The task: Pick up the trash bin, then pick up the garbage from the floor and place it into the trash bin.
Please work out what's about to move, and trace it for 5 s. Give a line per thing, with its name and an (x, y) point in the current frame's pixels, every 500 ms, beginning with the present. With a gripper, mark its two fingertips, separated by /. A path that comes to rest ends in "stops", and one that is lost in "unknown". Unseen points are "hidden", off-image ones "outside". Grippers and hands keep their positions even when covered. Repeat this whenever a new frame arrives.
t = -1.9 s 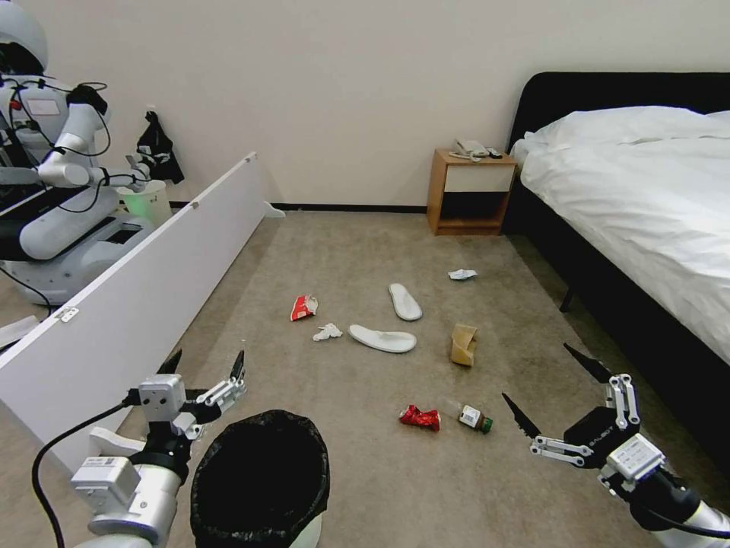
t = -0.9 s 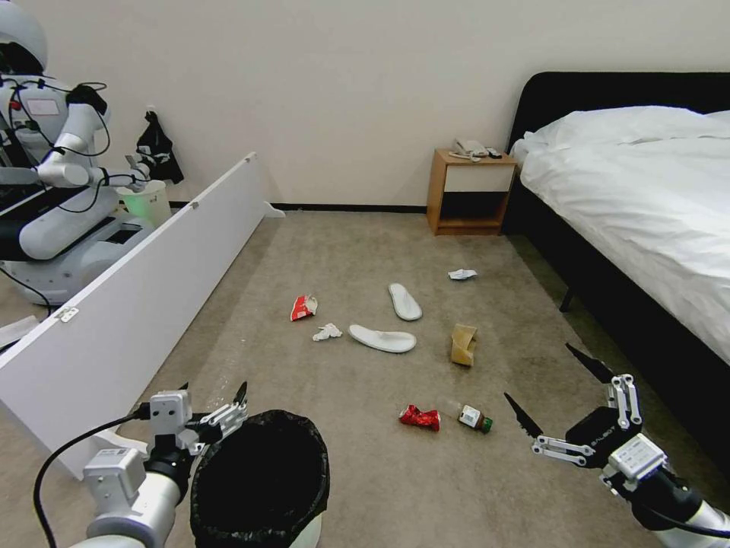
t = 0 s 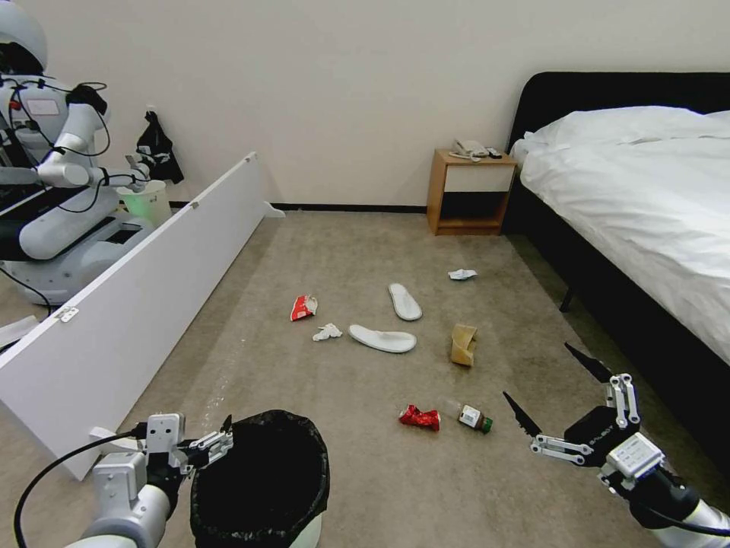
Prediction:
trash bin with black liner: (260, 482) (260, 482) (260, 482) (260, 482) (260, 482) (263, 480) (267, 468) (263, 438) stops
crushed red can: (420, 418) (420, 418) (420, 418) (420, 418) (420, 418) (420, 418) (420, 418) (420, 418) (420, 418) (421, 422) (422, 438)
clear plastic bottle with green cap: (468, 416) (468, 416) (468, 416) (468, 416) (468, 416) (468, 416) (468, 416) (468, 416) (468, 416) (469, 420) (470, 434)
robot's left gripper: (170, 424)/(230, 421) (179, 439)/(236, 435) (174, 470)/(229, 463) (174, 475)/(228, 467) (187, 474)/(226, 468) (205, 472)/(214, 470) (210, 459)/(214, 458) (205, 417)/(208, 417) stops
robot's right gripper: (571, 350)/(509, 398) (573, 349)/(511, 397) (573, 349)/(511, 397) (573, 349)/(511, 397) (574, 348)/(511, 396) (574, 347)/(511, 395) (581, 344)/(517, 390) (678, 325)/(593, 341) (677, 328)/(592, 345) (666, 328)/(584, 348) (666, 327)/(583, 347)

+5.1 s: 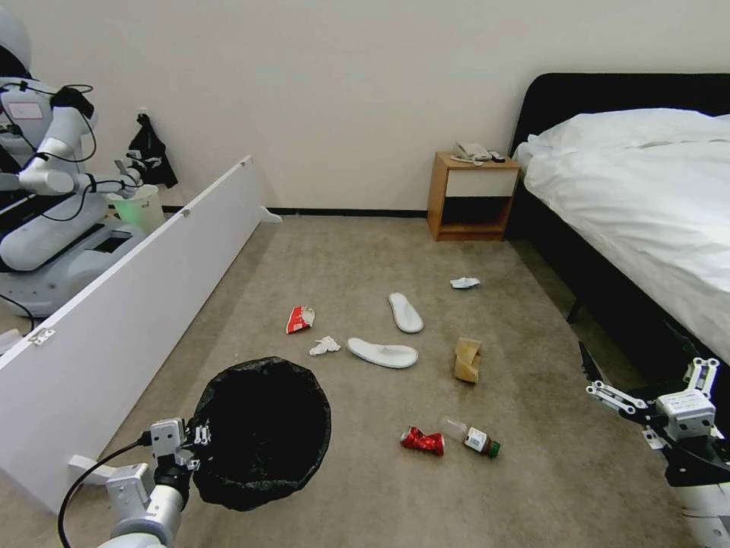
trash bin with black liner: (262, 434) (262, 433) (262, 433) (262, 433) (262, 433) (261, 430) (257, 425) (254, 420) (251, 419) (254, 421) (258, 425)
crushed red can: (422, 441) (424, 450) (425, 459) (429, 477) (431, 496) (433, 505) stops
clear plastic bottle with green cap: (470, 437) (473, 446) (476, 454) (481, 472) (486, 490) (488, 499) stops
robot's left gripper: (203, 414)/(206, 413) (204, 413)/(207, 413) (204, 413)/(207, 412) (204, 413)/(207, 412) (203, 413)/(206, 412) (204, 413)/(207, 412) (199, 399)/(202, 398) (191, 397)/(194, 396) (193, 401)/(195, 401) (195, 403)/(197, 403) (201, 408)/(203, 407)
robot's right gripper: (665, 327)/(583, 347) (665, 327)/(583, 347) (661, 327)/(580, 348) (660, 327)/(579, 348) (660, 326)/(579, 348) (660, 326)/(579, 348) (639, 339)/(573, 352) (512, 419)/(479, 448) (476, 444)/(468, 491) (471, 482)/(475, 535) (449, 466)/(447, 513)

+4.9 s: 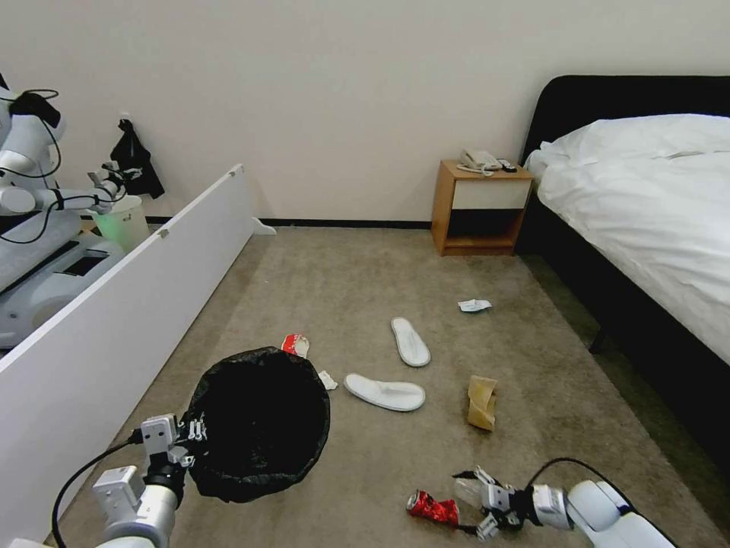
crushed red can: (433, 509) (433, 509) (433, 509) (433, 509) (433, 509) (433, 508) (431, 508) (432, 509) (430, 495) (432, 451) (438, 369)
robot's right gripper: (458, 479)/(459, 529) (426, 447)/(420, 490) (418, 460)/(413, 504) (424, 473)/(419, 518) (435, 490)/(430, 537) (434, 472)/(427, 515) (427, 480)/(421, 523) (425, 489)/(419, 524) (424, 497)/(421, 515) (418, 448)/(413, 465) (431, 374)/(423, 390)

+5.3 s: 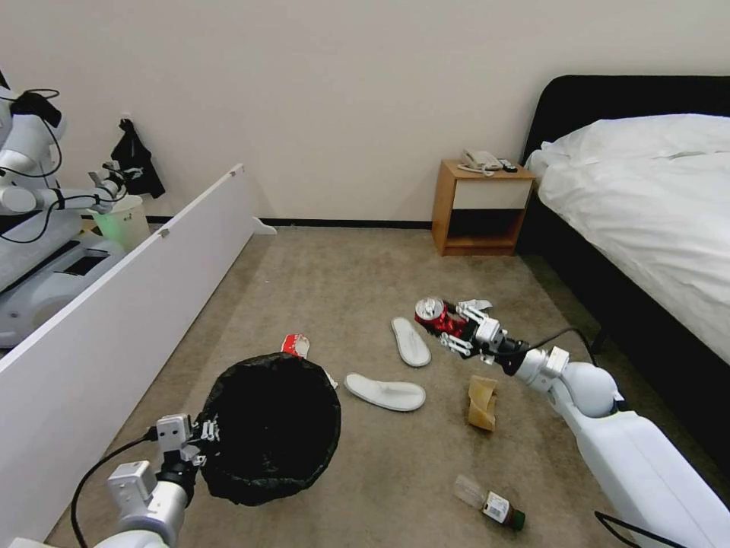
trash bin with black liner: (270, 429) (315, 406) (360, 384) (372, 389) (373, 401) (363, 405) (325, 402) (287, 398) (281, 419) (275, 439) (276, 441)
crushed red can: (440, 320) (415, 337) (390, 354) (386, 384) (376, 436) (366, 431) (333, 428) (299, 425) (293, 445) (287, 465) (288, 466)
robot's left gripper: (215, 408)/(217, 408) (277, 384)/(279, 385) (314, 357)/(316, 357) (325, 363)/(326, 363) (327, 372)/(329, 372) (329, 377)/(330, 377) (298, 367)/(300, 367) (237, 371)/(239, 371) (231, 394)/(233, 393) (226, 411)/(228, 411) (227, 411)/(230, 410)
robot's right gripper: (430, 301)/(420, 320) (384, 305)/(374, 328) (377, 340)/(368, 363) (373, 370)/(365, 393) (379, 360)/(363, 405) (383, 357)/(364, 409) (431, 310)/(406, 360) (508, 316)/(481, 355) (525, 379)/(508, 420) (527, 434)/(513, 476) (522, 455)/(510, 497)

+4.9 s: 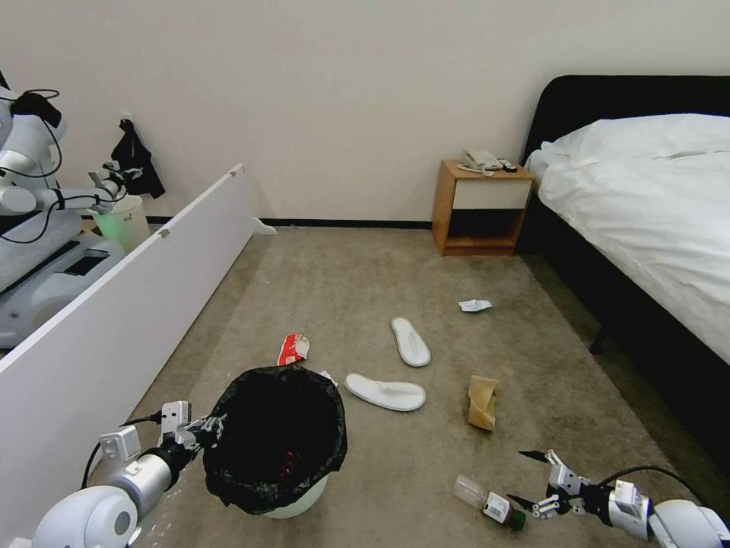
trash bin with black liner: (276, 442) (278, 440) (279, 440) (279, 440) (279, 440) (279, 441) (278, 443) (280, 443) (283, 444) (286, 446) (289, 451)
crushed red can: (287, 467) (291, 465) (292, 463) (292, 463) (292, 464) (292, 466) (291, 468) (293, 469) (294, 469) (297, 471) (301, 476)
clear plastic bottle with green cap: (489, 502) (489, 502) (489, 502) (489, 502) (489, 502) (489, 503) (487, 506) (485, 476) (484, 446) (460, 406) (407, 361)
robot's left gripper: (227, 411)/(229, 411) (229, 410)/(231, 409) (231, 410)/(233, 410) (231, 410)/(233, 410) (230, 410)/(233, 410) (230, 413)/(232, 412) (230, 414)/(232, 413) (231, 413)/(233, 413) (234, 413)/(236, 413) (235, 417)/(237, 416) (241, 420)/(243, 420)
robot's right gripper: (525, 453)/(513, 495) (499, 471)/(488, 514) (489, 473)/(476, 512) (491, 484)/(477, 523) (497, 491)/(481, 528) (503, 500)/(486, 537) (497, 503)/(487, 526) (493, 504)/(486, 521) (495, 466)/(486, 482) (479, 378)/(470, 397) (413, 355)/(404, 379)

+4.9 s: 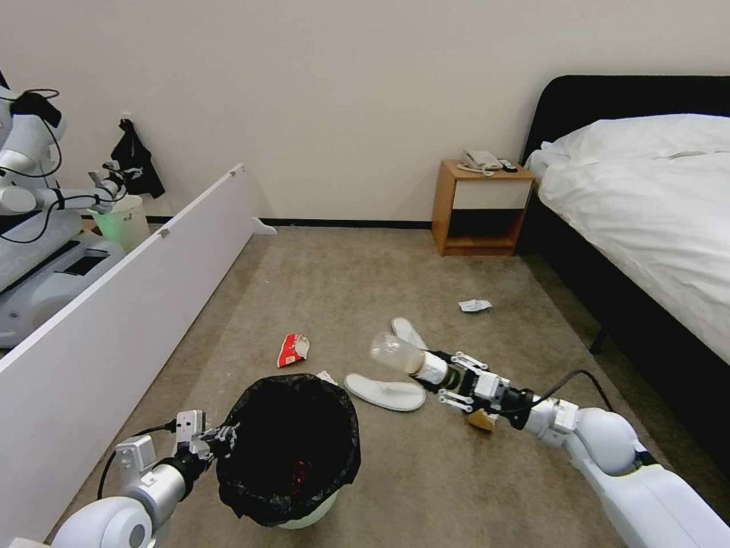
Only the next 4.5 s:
trash bin with black liner: (289, 451) (292, 452) (297, 454) (300, 452) (299, 452) (301, 453) (300, 452) (292, 452) (277, 455) (263, 457)
clear plastic bottle with green cap: (416, 362) (371, 360) (318, 360) (304, 389) (309, 420) (305, 452) (302, 467) (293, 474) (280, 478) (267, 481)
robot's left gripper: (241, 420)/(243, 419) (245, 422)/(248, 421) (249, 422)/(251, 421) (254, 419)/(256, 419) (253, 419)/(255, 419) (254, 421)/(256, 421) (256, 421)/(258, 420) (243, 416)/(245, 416) (219, 425)/(221, 424) (215, 427)/(217, 426)
robot's right gripper: (421, 355)/(412, 378) (377, 349)/(369, 375) (331, 351)/(325, 378) (312, 376)/(308, 404) (324, 404)/(321, 432) (332, 399)/(325, 450) (333, 396)/(325, 457) (400, 285)/(371, 331) (508, 278)/(464, 305) (555, 309)/(507, 333)

